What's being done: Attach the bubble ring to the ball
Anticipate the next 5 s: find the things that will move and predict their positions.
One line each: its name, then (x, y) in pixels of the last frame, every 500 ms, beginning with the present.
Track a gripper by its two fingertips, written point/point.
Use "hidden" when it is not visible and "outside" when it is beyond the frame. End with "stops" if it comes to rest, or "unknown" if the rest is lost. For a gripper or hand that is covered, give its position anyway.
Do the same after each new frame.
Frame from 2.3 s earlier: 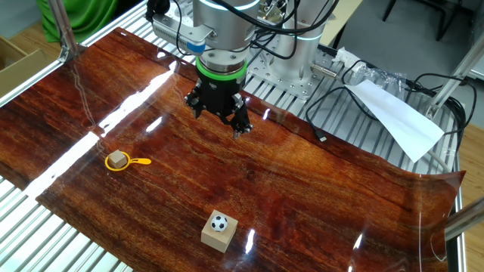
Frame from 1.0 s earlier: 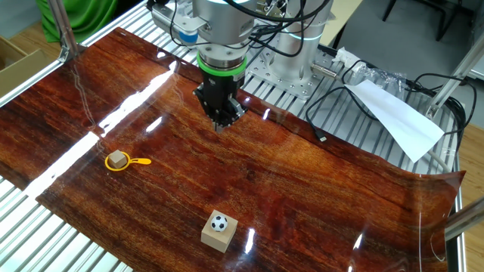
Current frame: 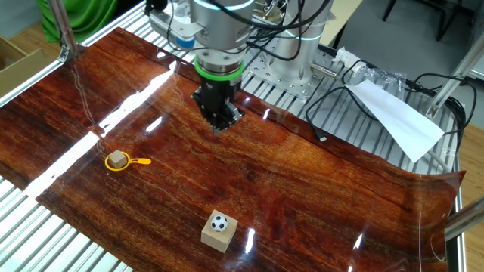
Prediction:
black robot gripper: (214, 134)/(217, 135) (209, 137)/(212, 138) (201, 142)/(204, 144) (193, 147)/(196, 149) (185, 153)/(188, 155) (175, 154)/(177, 156) (164, 155)/(166, 157) (156, 155)/(157, 157) (150, 155)/(151, 157) (149, 152)/(149, 154) (148, 150)/(149, 152)

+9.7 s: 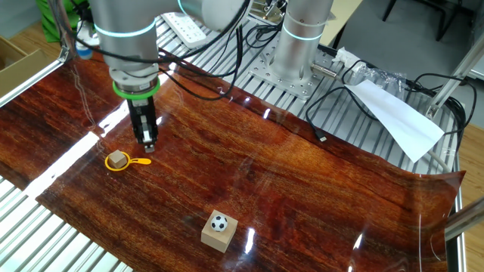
black robot gripper: (150, 149)/(150, 151) (149, 149)/(149, 151) (147, 149)/(148, 151) (145, 149)/(145, 152) (144, 151)/(144, 153) (142, 154)/(142, 158) (141, 156)/(140, 162) (142, 150)/(139, 170) (142, 148)/(139, 174) (142, 149)/(139, 176) (141, 155)/(139, 171)

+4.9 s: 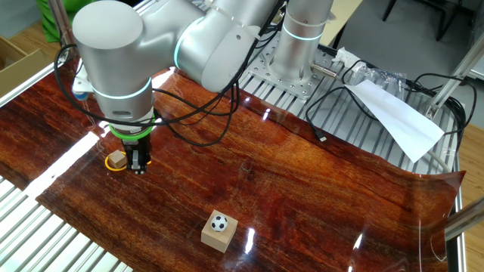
black robot gripper: (141, 153)/(139, 172) (141, 162)/(140, 165) (141, 162)/(140, 165) (141, 162)/(140, 165) (141, 162)/(140, 165) (141, 162)/(140, 165) (141, 161)/(140, 164) (133, 168)/(132, 171) (130, 170)/(129, 173) (132, 165)/(131, 168) (132, 163)/(131, 166)

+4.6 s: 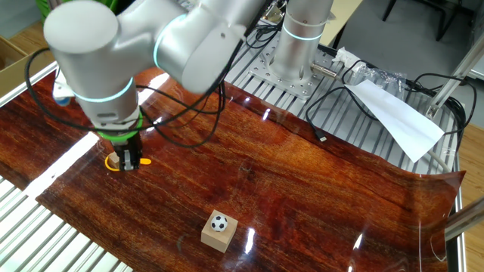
black robot gripper: (132, 163)/(132, 166) (132, 162)/(131, 165) (131, 162)/(130, 165) (131, 161)/(131, 164) (132, 161)/(131, 164) (133, 160)/(131, 165) (133, 158)/(131, 166) (133, 155)/(129, 167) (131, 144)/(127, 166) (132, 137)/(127, 164) (137, 131)/(133, 156)

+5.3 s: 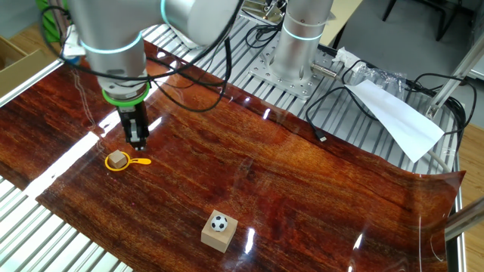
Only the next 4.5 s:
black robot gripper: (141, 125)/(139, 150) (140, 127)/(138, 152) (142, 131)/(141, 156) (141, 134)/(139, 159) (140, 138)/(137, 164) (138, 141)/(135, 166) stops

